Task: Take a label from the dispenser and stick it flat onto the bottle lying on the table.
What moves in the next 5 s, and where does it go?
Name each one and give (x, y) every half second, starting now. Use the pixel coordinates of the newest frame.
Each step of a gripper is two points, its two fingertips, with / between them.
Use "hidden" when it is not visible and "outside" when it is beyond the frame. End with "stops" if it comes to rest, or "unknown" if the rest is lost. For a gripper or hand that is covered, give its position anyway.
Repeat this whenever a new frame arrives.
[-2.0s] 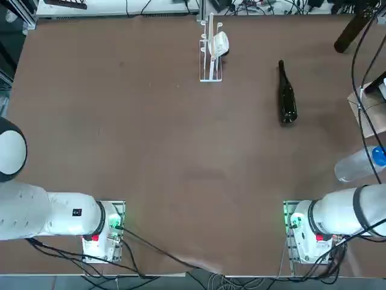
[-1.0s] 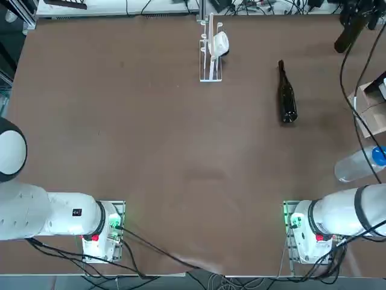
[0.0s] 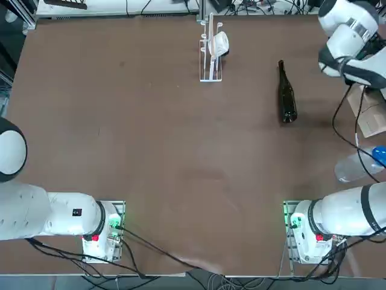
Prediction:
right gripper: (358, 82)/(379, 81) (369, 95)/(384, 91) (372, 95)/(384, 91) (375, 95)/(384, 91) (376, 95)/(383, 91) (377, 94)/(382, 91) (378, 93)/(381, 91) stops

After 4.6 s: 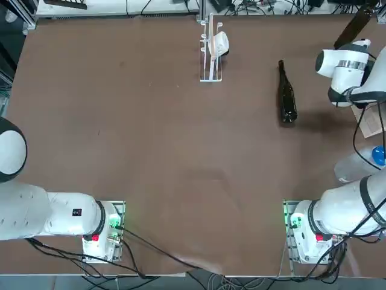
white paper label: hidden hidden hidden hidden hidden hidden hidden (313, 87) (306, 89) (300, 91) (295, 93)
right gripper: (379, 92)/(381, 91) (381, 90)/(382, 89) (381, 89)/(383, 88) (382, 86)/(384, 85) (382, 84)/(384, 83) (360, 80)/(362, 80) (335, 80)/(337, 80) (312, 83)/(313, 83) (305, 86)/(307, 86) (299, 88)/(301, 88) (295, 90)/(296, 90)

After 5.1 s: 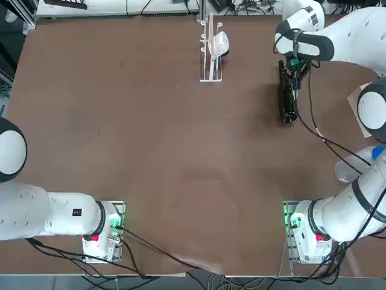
right gripper: (294, 90)/(296, 90) (293, 90)/(294, 90) (292, 91)/(294, 91) (292, 91)/(293, 91) (291, 91)/(293, 91) (290, 91)/(292, 91) (289, 91)/(291, 91) stops

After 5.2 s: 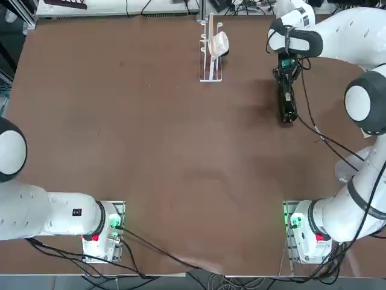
right gripper: (286, 93)/(288, 93) (283, 92)/(290, 92) (277, 91)/(291, 90) (275, 88)/(289, 87) (280, 87)/(288, 86) (283, 89)/(286, 89) (283, 91)/(286, 91) (283, 93)/(286, 93) (283, 95)/(285, 95) (280, 96)/(283, 96) (278, 98)/(280, 98)

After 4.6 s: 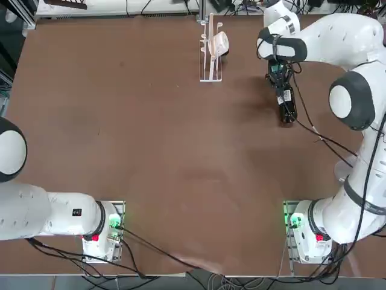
right gripper: (279, 97)/(282, 97) (278, 99)/(280, 99) (276, 101)/(279, 101) (277, 103)/(279, 103) (277, 105)/(280, 105) (277, 105)/(279, 105) (273, 98)/(277, 98) (277, 79)/(286, 78) (290, 53)/(306, 51) (312, 28)/(335, 25) (320, 18)/(342, 15)

